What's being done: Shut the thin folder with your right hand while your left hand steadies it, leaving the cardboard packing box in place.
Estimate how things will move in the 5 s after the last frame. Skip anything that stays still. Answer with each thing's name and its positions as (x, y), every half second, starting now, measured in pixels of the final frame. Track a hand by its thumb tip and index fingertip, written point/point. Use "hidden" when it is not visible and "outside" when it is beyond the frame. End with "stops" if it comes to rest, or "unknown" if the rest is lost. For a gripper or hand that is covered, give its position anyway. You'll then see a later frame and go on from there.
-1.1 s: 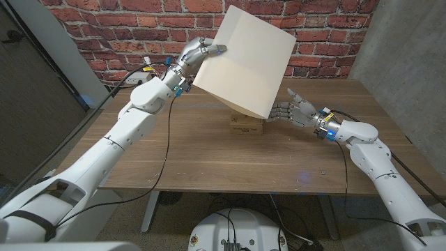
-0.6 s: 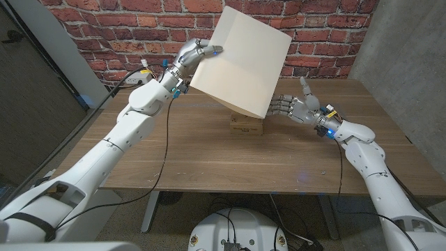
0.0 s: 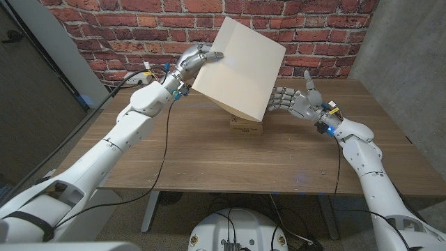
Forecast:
thin manila folder: (242, 69) (247, 72) (252, 75) (254, 80) (259, 82) (262, 84) stops
left robot hand: (223, 55)/(227, 52) (227, 58)/(231, 55) (232, 61)/(236, 59) (236, 65)/(240, 61) (240, 68)/(245, 63) (243, 69)/(247, 64) (245, 68)/(247, 66) (246, 61)/(245, 63) (241, 53)/(242, 59) (235, 46)/(240, 50) (221, 35)/(226, 42)
right robot hand: (306, 71)/(272, 89) (310, 69)/(277, 86) (305, 73)/(280, 88) (293, 79)/(281, 93) (292, 81)/(281, 93) (291, 84)/(282, 94) (288, 89)/(284, 96) (288, 91)/(285, 96) (289, 90)/(286, 96) (289, 87)/(288, 93) (290, 84)/(289, 91)

